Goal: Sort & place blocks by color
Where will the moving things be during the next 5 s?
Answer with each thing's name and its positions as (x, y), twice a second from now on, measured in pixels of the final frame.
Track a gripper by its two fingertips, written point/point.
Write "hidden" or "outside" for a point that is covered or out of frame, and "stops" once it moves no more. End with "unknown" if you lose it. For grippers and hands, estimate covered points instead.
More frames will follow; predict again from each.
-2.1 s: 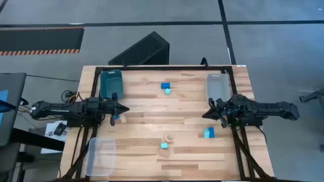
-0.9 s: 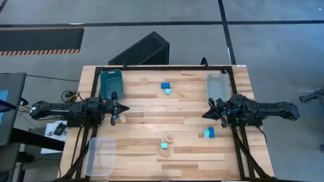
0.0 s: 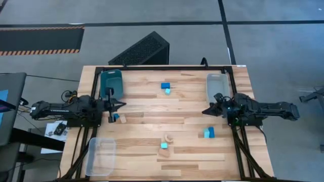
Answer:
blue rectangular block: (166, 85) (166, 85) (166, 85) (166, 85) (166, 85) (166, 85) (166, 85) (166, 85) (165, 88) (175, 89) (176, 89)
robot's left gripper: (127, 105)/(127, 105) (127, 103)/(127, 103) (130, 105)/(130, 105) (134, 107)/(134, 107) (134, 95)/(134, 95) (133, 87)/(135, 91) (137, 80)/(140, 84) stops
robot's right gripper: (202, 113)/(202, 113) (202, 112)/(202, 113) (200, 101)/(200, 101) (200, 98)/(201, 98) (195, 85)/(195, 84) (173, 80)/(175, 76) (165, 86)/(167, 82) (167, 84)/(168, 79) (169, 87)/(170, 83) (177, 90)/(179, 86) (182, 92)/(184, 88)

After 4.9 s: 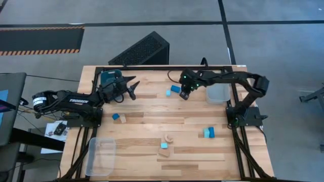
blue rectangular block: (176, 89) (176, 89) (176, 89) (175, 89) (173, 88) (168, 86) (162, 83) (159, 83) (164, 76) (159, 81) (156, 84)
robot's left gripper: (137, 77)/(140, 81) (138, 83)/(141, 88) (137, 83)/(140, 88) (136, 83)/(139, 87) (134, 79)/(137, 83) (135, 77)/(139, 81) (145, 77)/(149, 82) (153, 80)/(157, 84) (155, 80)/(159, 85) (155, 77)/(159, 83) (155, 77)/(159, 83)
robot's right gripper: (181, 92)/(183, 88) (183, 93)/(185, 89) (176, 92)/(180, 85) (175, 95)/(178, 89) (174, 92)/(175, 89) (169, 87)/(170, 84) (162, 87)/(163, 82) (159, 86)/(161, 81) (163, 80)/(166, 75) (157, 84)/(159, 80) (156, 86)/(158, 81)

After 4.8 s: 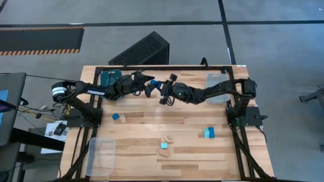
blue rectangular block: (156, 84) (155, 83) (152, 82) hidden hidden hidden hidden (117, 85) stops
robot's left gripper: (155, 77)/(158, 83) (155, 78)/(158, 83) (153, 79)/(154, 82) (123, 76)/(127, 78) (111, 83)/(115, 83) (108, 82)/(113, 83) (114, 82)/(119, 84) (140, 93)/(143, 98) (143, 108)/(144, 115) (146, 107)/(148, 113) (147, 106)/(148, 113)
robot's right gripper: (156, 86)/(158, 82) (156, 86)/(158, 81) (157, 85)/(160, 78) (162, 83)/(165, 77) (163, 89)/(166, 83) (166, 93)/(168, 86) (175, 101)/(178, 95) (197, 117)/(201, 111) (207, 124)/(213, 119) (209, 132)/(215, 128) (210, 134)/(215, 130)

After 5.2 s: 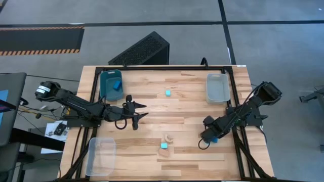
blue rectangular block: (214, 138) hidden hidden hidden (220, 150) (221, 153) (223, 157) (225, 160) (228, 162) (229, 159) (218, 149)
robot's left gripper: (147, 106)/(148, 112) (146, 104)/(148, 111) (145, 104)/(148, 110) (145, 105)/(147, 111) (144, 104)/(147, 110) (144, 103)/(147, 109) (144, 103)/(147, 109) (146, 96)/(148, 102) (149, 97)/(151, 103) (149, 97)/(152, 103) (147, 95)/(150, 100)
robot's right gripper: (212, 132)/(216, 129) (219, 137)/(218, 129) (218, 135)/(212, 130) (219, 137)/(213, 132) (215, 134)/(212, 131) (215, 129)/(215, 128) (222, 149)/(225, 146) (221, 160)/(229, 151) (225, 166)/(231, 157) (225, 160)/(227, 155) (215, 154)/(216, 149)

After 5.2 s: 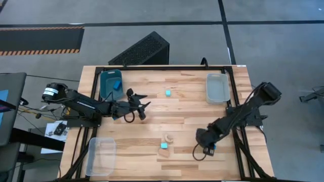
blue rectangular block: (213, 145) (167, 110) (163, 102) (158, 94) (158, 94) (158, 94) (148, 85) hidden hidden hidden (108, 84)
robot's left gripper: (148, 96)/(151, 102) (160, 108)/(160, 115) (153, 94)/(157, 101) (156, 91)/(159, 98) (158, 91)/(161, 97) (159, 92)/(161, 95) (139, 81)/(141, 83) (114, 82)/(117, 83) (112, 83)/(115, 83) (110, 83)/(116, 85) (123, 91)/(127, 96)
robot's right gripper: (206, 147)/(207, 143) (164, 112)/(164, 107) (158, 96)/(157, 91) (158, 95)/(157, 91) (158, 96)/(157, 92) (158, 96)/(157, 92) (158, 91)/(159, 84) (159, 88)/(160, 81) (159, 89)/(160, 82) (160, 89)/(161, 82) (158, 96)/(159, 89)

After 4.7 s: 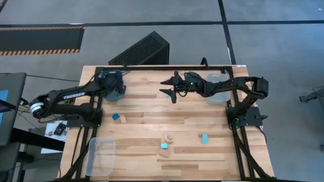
robot's left gripper: (112, 82)/(118, 84) (125, 100)/(128, 105) (114, 114)/(118, 118) (113, 113)/(117, 118) (113, 114)/(116, 119) (114, 112)/(116, 115) (113, 98)/(115, 101) (112, 88)/(115, 90) (108, 86)/(113, 89) (115, 80)/(121, 85) (139, 86)/(143, 93)
robot's right gripper: (159, 90)/(160, 83) (158, 95)/(159, 88) (158, 93)/(159, 85) (158, 94)/(158, 86) (157, 103)/(157, 95) (159, 107)/(159, 99) stops

